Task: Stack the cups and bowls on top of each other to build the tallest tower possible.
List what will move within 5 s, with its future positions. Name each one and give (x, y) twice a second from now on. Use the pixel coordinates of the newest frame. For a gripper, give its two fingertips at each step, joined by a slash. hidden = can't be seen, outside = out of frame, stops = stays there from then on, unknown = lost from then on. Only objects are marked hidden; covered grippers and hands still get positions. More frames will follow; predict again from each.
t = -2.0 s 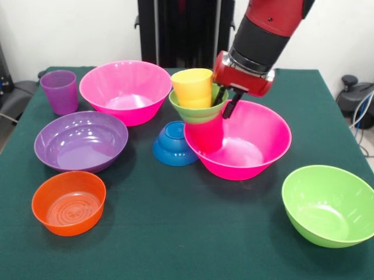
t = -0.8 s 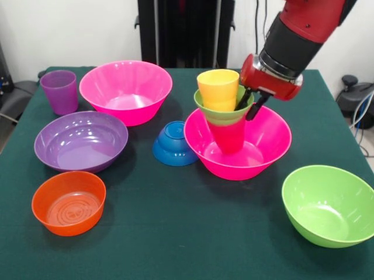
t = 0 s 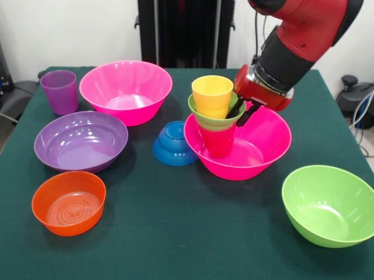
yellow cup: (213, 99) (216, 104) (230, 107) (232, 108) (228, 109) (220, 108) (205, 108) (206, 110) (224, 109) (232, 109) (228, 109)
small green bowl: (217, 110) (220, 116) (234, 118) (237, 119) (232, 121) (224, 120) (216, 119) (217, 120) (230, 119) stops
red cup: (217, 136) (220, 141) (234, 144) (236, 144) (231, 145) (227, 143) (223, 142) (224, 142) (230, 143) stops
gripper: (237, 126)/(234, 125) (240, 132)/(238, 131) (255, 134)/(253, 133) (255, 135)/(253, 134) (251, 137)/(249, 136) (253, 139)/(241, 133) (252, 141)/(234, 132) (253, 140)/(235, 132) (265, 139)/(248, 131) (269, 138)/(252, 129) (266, 137)/(249, 128)

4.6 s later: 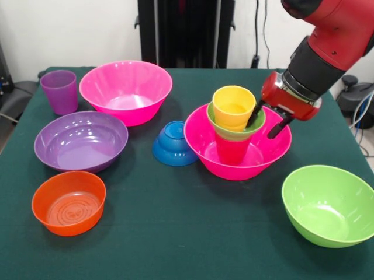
yellow cup: (234, 109) (228, 109) (227, 108) (226, 106) (226, 109) (227, 109) (228, 107) stops
small green bowl: (236, 120) (232, 119) (230, 116) (228, 114) (228, 113) stops
red cup: (233, 144) (231, 143) (228, 141) (226, 139) (226, 139) stops
gripper: (269, 138)/(252, 129) (266, 137)/(248, 127) (262, 124)/(244, 115) (259, 115)/(242, 105) (259, 111)/(241, 101) (258, 110)/(240, 100) (256, 107)/(238, 97) (253, 97)/(236, 86) (252, 90)/(236, 79) (250, 84)/(234, 73) (248, 65)/(231, 52)

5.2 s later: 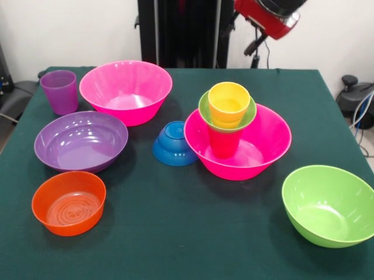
gripper: (246, 57)/(228, 43) (229, 24)/(223, 20) (220, 15)/(220, 15) (236, 48)/(236, 48) (252, 74)/(252, 74) (239, 87)/(239, 87) (223, 98)/(223, 98) (226, 106)/(226, 106) (230, 96)/(230, 96) (232, 94)/(232, 94) (234, 105)/(234, 105)

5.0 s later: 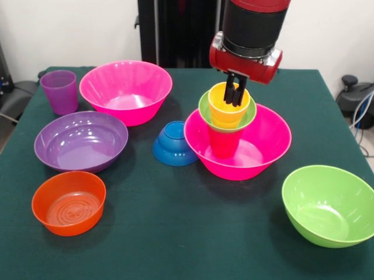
yellow cup: (229, 106) (229, 106) (229, 106) (229, 106) (229, 106) (230, 106) (231, 105) (226, 102) (222, 99) (220, 93) (224, 89)
small green bowl: (227, 110) (227, 110) (227, 110) (227, 110) (227, 110) (227, 110) (228, 109) (225, 108) (222, 107) (220, 103) (223, 100)
gripper: (234, 106)/(234, 106) (233, 105)/(233, 105) (233, 112)/(233, 112) (232, 115)/(232, 115) (232, 122)/(232, 122) (231, 124)/(231, 124) (231, 122)/(231, 122) (226, 120)/(226, 120) (220, 117)/(220, 117) (218, 102)/(218, 102) (223, 100)/(223, 100)

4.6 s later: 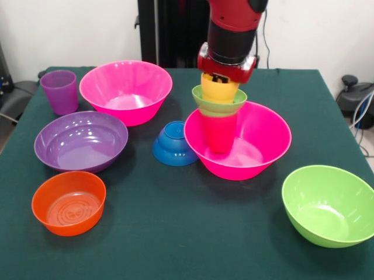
yellow cup: (219, 90) (226, 89) (227, 89) (227, 92) (227, 93) (228, 94) (225, 99) (227, 105) stops
small green bowl: (219, 101) (224, 100) (226, 100) (226, 102) (227, 102) (227, 103) (224, 107) (226, 113) stops
red cup: (220, 131) (223, 130) (224, 130) (224, 132) (224, 132) (225, 133) (222, 136) (223, 139) stops
gripper: (218, 102)/(218, 102) (223, 100)/(223, 100) (227, 102)/(227, 102) (226, 107)/(226, 107) (226, 108)/(226, 108) (227, 108)/(227, 108) (227, 112)/(227, 112) (228, 113)/(228, 113) (228, 112)/(228, 112) (231, 94)/(231, 94) (239, 57)/(239, 57)

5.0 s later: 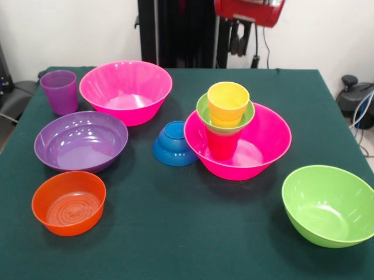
shallow purple bowl: (81, 142) (81, 142) (81, 142) (81, 142) (81, 142) (81, 142) (84, 144) (87, 153) (83, 158) (77, 152) (78, 153)
orange bowl: (69, 203) (69, 203) (69, 203) (69, 203) (69, 203) (69, 203) (67, 206) (57, 222) (56, 228) stops
gripper: (239, 55)/(239, 55) (205, 46)/(205, 46) (119, 49)/(119, 49) (118, 74)/(97, 70) (138, 119)/(116, 117) (137, 152)/(116, 150) (120, 173)/(97, 171) (117, 199)/(94, 198) (126, 202)/(103, 201) (119, 180)/(95, 179) (109, 180)/(83, 178)

